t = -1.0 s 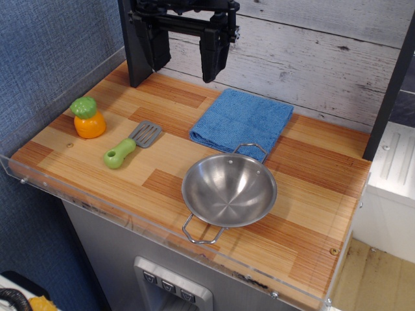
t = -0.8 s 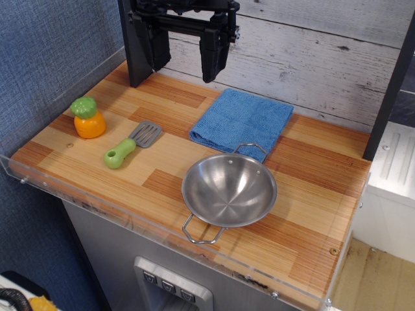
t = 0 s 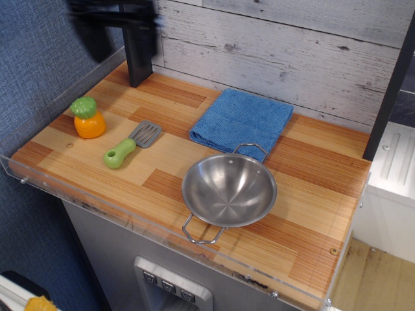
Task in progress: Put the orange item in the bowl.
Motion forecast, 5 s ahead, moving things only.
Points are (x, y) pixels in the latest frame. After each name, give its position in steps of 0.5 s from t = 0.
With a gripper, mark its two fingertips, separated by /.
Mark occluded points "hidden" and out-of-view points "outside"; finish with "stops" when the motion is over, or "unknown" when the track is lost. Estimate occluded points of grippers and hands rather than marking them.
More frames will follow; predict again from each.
orange toy carrot with green top: (89, 119) (89, 119) (89, 119) (89, 119) (89, 119) (86, 119) (90, 119) (109, 73) (161, 65) (210, 131) (215, 154)
black robot gripper: (102, 60)/(147, 64) (73, 64)/(113, 72) (60, 79)/(97, 89) (57, 95)/(93, 105) (46, 112)/(82, 120) (63, 120)/(96, 129) (70, 123)/(94, 130) (87, 80)/(117, 83) (137, 75)/(172, 76) (182, 139)/(219, 149) (187, 160)/(224, 173)

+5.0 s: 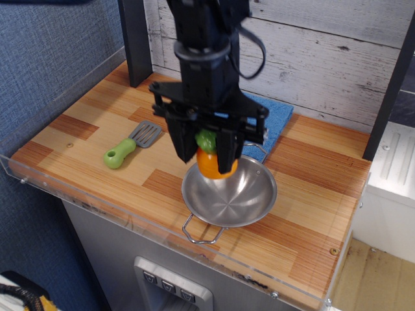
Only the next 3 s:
orange toy carrot with green top: (215, 154) (223, 176) (228, 197) stops
black robot gripper: (187, 160)/(224, 173) (198, 181)/(232, 194) (204, 200)/(237, 214) (201, 196)/(244, 214) (196, 164)/(246, 184) (163, 104)/(212, 117) (135, 63)/(178, 75)

